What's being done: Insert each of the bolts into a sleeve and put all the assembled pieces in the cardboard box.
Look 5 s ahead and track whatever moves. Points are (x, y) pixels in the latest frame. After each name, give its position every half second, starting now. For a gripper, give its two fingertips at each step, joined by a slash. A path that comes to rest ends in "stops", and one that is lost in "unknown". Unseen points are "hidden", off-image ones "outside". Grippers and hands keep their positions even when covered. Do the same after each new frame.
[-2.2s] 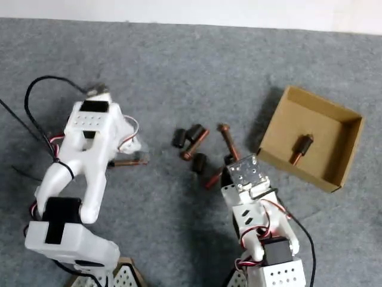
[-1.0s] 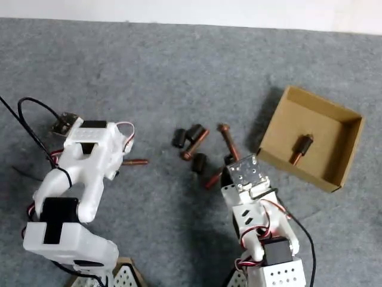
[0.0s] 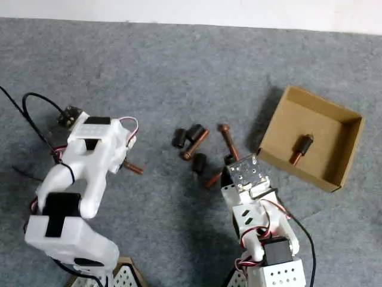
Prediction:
copper bolt: (124, 164) (139, 162) (142, 149) (157, 147) (159, 147) (164, 150) (166, 152) (170, 156) (174, 159) (176, 164) (178, 163)
black sleeve: (231, 164) (218, 162) (196, 169) (188, 173) (188, 173) (189, 173) (189, 172) (189, 172) (189, 172) (191, 172) (192, 172)
left gripper: (119, 157)/(117, 164) (133, 154)/(134, 159) (137, 141)/(143, 141) (152, 139)/(158, 138) (154, 138)/(161, 138) (160, 141)/(166, 140) (161, 143)/(168, 142) (164, 148)/(171, 146) (167, 152)/(175, 150) (169, 156)/(177, 154) (173, 165)/(190, 163)
right gripper: (225, 167)/(236, 161) (212, 165)/(224, 159) (192, 173)/(201, 164) (184, 177)/(193, 167) (184, 178)/(193, 167) (185, 177)/(194, 167) (185, 177)/(194, 166) stops

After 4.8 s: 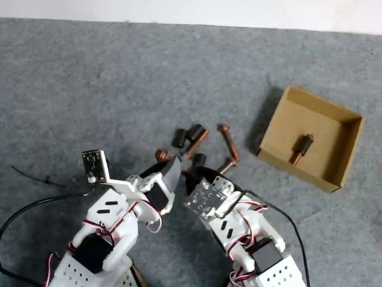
copper bolt: (178, 167) (178, 158) (177, 158) (177, 158) (177, 158) (177, 158) (177, 158) (177, 154) (175, 154) (172, 159) (167, 169)
black sleeve: (191, 173) (195, 171) (195, 171) (195, 171) (195, 171) (195, 171) (194, 170) (193, 168) (190, 169) (183, 171) (174, 173)
left gripper: (170, 158)/(178, 156) (177, 174)/(208, 175) (164, 161)/(192, 155) (174, 155)/(204, 151) (177, 160)/(205, 158) (173, 157)/(203, 155) (172, 157)/(203, 155) (175, 160)/(204, 160) (168, 156)/(197, 154) (168, 154)/(197, 151) (170, 151)/(199, 149)
right gripper: (186, 177)/(195, 167) (189, 176)/(199, 165) (189, 176)/(199, 166) (189, 176)/(199, 167) (189, 176)/(200, 167) (189, 176)/(200, 167) (188, 176)/(200, 167) (188, 176)/(201, 164) (185, 177)/(198, 165) (179, 180)/(190, 169) (171, 182)/(180, 172)

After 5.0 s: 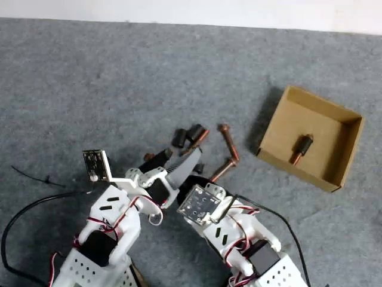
copper bolt: (167, 169) (184, 168) (200, 167) (213, 170) (212, 184) (212, 196) (212, 196) (212, 196) (212, 196) (203, 195) (196, 193)
black sleeve: (174, 173) (187, 171) (201, 168) (212, 169) (213, 185) (214, 197) (214, 197) (214, 197) (214, 197) (206, 196) (198, 193)
black sleeve: (199, 163) (199, 163) (199, 163) (200, 163) (205, 165) (209, 166) (209, 166) (209, 166) hidden (209, 166) (209, 166)
left gripper: (170, 151)/(199, 149) (158, 150)/(186, 144) (147, 150)/(173, 139) (137, 149)/(163, 135) stops
right gripper: (171, 182)/(180, 172) (184, 178)/(193, 169) (196, 175)/(207, 165) (206, 175)/(218, 166) (209, 191)/(219, 180) (211, 203)/(221, 192) (211, 204)/(221, 192) (211, 204)/(222, 192) (210, 204)/(222, 191) (202, 202)/(213, 190) (193, 199)/(204, 188)

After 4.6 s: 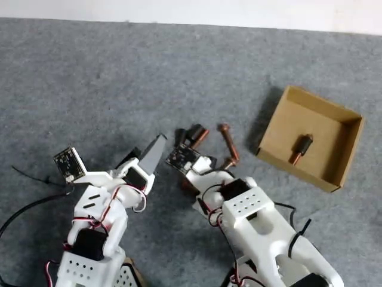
copper bolt: (201, 194) (195, 192) (191, 190) (186, 175) (204, 149) (256, 136) (306, 127) hidden hidden (328, 151) (328, 151)
black sleeve: (204, 196) (196, 192) (190, 189) (183, 172) (202, 145) (255, 130) (306, 122) hidden hidden hidden (328, 145)
right gripper: (200, 202)/(211, 190) (192, 198)/(202, 188) (185, 195)/(196, 185) (179, 177)/(189, 168) (196, 148)/(208, 141) (247, 129)/(261, 128) (297, 121)/(312, 122) (325, 133)/(340, 135) (301, 137)/(322, 136) (248, 144)/(273, 139) (197, 157)/(221, 148)

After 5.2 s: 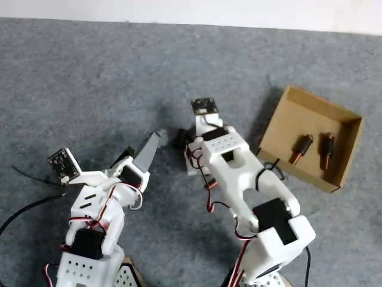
black sleeve: hidden (209, 166) (209, 166) (209, 166) hidden hidden hidden hidden hidden (238, 179) (252, 178)
left gripper: (131, 148)/(156, 132) (131, 148)/(156, 132) (131, 148)/(156, 132) (131, 148)/(156, 132) (131, 148)/(156, 132) (131, 148)/(156, 132) (131, 148)/(156, 132) (131, 148)/(156, 132) (131, 148)/(158, 133) (153, 161)/(187, 158) (177, 166)/(208, 175)
right gripper: (194, 160)/(217, 151) (197, 160)/(220, 151) (201, 165)/(223, 156) (208, 175)/(229, 167) (206, 176)/(224, 169) (208, 177)/(225, 169) (211, 177)/(225, 171) (213, 177)/(225, 172) (223, 185)/(235, 180) (230, 184)/(243, 180) (245, 179)/(259, 178)

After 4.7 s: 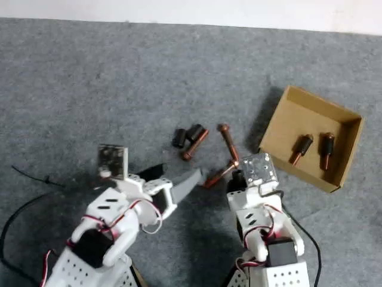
black sleeve: (238, 179) (259, 177) (280, 175) (284, 175) (284, 175) (285, 172) (283, 170) (275, 166) (250, 159) (207, 154) (205, 152)
copper bolt: (221, 175) (221, 175) (221, 175) (221, 175) (221, 175) hidden hidden hidden hidden (176, 128) (172, 131)
left gripper: (164, 167)/(201, 171) (183, 165)/(212, 177) (202, 163)/(223, 183) (213, 163)/(229, 184) (216, 163)/(227, 181) (219, 167)/(227, 178) (216, 166)/(222, 172) (205, 151)/(212, 156) (191, 131)/(199, 134) (168, 115)/(178, 116) (162, 118)/(174, 119)
right gripper: (231, 182)/(245, 178) (251, 178)/(266, 178) (272, 174)/(288, 177) (276, 173)/(292, 177) (276, 173)/(292, 177) (277, 171)/(293, 175) (275, 169)/(291, 173) (267, 165)/(283, 168) (242, 159)/(257, 159) (199, 155)/(214, 151) (197, 153)/(212, 148)

